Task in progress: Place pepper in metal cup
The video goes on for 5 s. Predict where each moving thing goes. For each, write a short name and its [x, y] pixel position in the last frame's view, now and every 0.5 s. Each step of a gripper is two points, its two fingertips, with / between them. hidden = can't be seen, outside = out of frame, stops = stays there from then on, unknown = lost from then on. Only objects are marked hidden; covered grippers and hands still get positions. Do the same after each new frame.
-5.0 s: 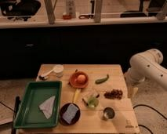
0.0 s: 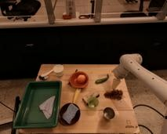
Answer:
robot's right gripper: [113, 88]/[113, 74] [113, 87]/[113, 73] [113, 87]/[114, 73] [113, 87]/[114, 73] [113, 87]/[114, 74] [112, 87]/[112, 73] [111, 87]/[108, 74] [109, 88]/[105, 75] [107, 88]/[102, 77] [104, 84]/[103, 82] [104, 83]/[104, 82]

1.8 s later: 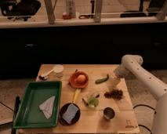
green pepper: [102, 80] [102, 80] [102, 80] [102, 80] [102, 80] [102, 79] [103, 81] [105, 77] [105, 77] [106, 79] [106, 80]
robot's right gripper: [113, 87]/[114, 74] [113, 87]/[114, 74] [112, 87]/[110, 74] [110, 88]/[107, 74] [107, 89]/[103, 76] [105, 86]/[102, 81] [104, 84]/[104, 83] [105, 79]/[105, 78] [106, 74]/[106, 73] [107, 74]/[107, 73] [109, 75]/[108, 74]

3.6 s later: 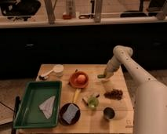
green pepper: [105, 75] [105, 77] [106, 79] [106, 81] [106, 83] [107, 85] [107, 87] [108, 89] [108, 90] [108, 92] [108, 95]
robot's right gripper: [106, 78]/[105, 77] [106, 74]/[106, 73] [108, 74]/[107, 73] [108, 75]/[108, 74] [108, 77]/[108, 76] [108, 79]/[108, 79] [108, 82]/[107, 81] [109, 85]/[108, 84] [109, 89]/[109, 88] [110, 93]/[109, 92] [110, 97]/[109, 96]

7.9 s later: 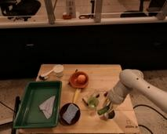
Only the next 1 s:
green pepper: [105, 109] [107, 111] [110, 113]
robot's right gripper: [106, 110]/[106, 109] [110, 113]/[109, 111] [114, 117]/[108, 110]

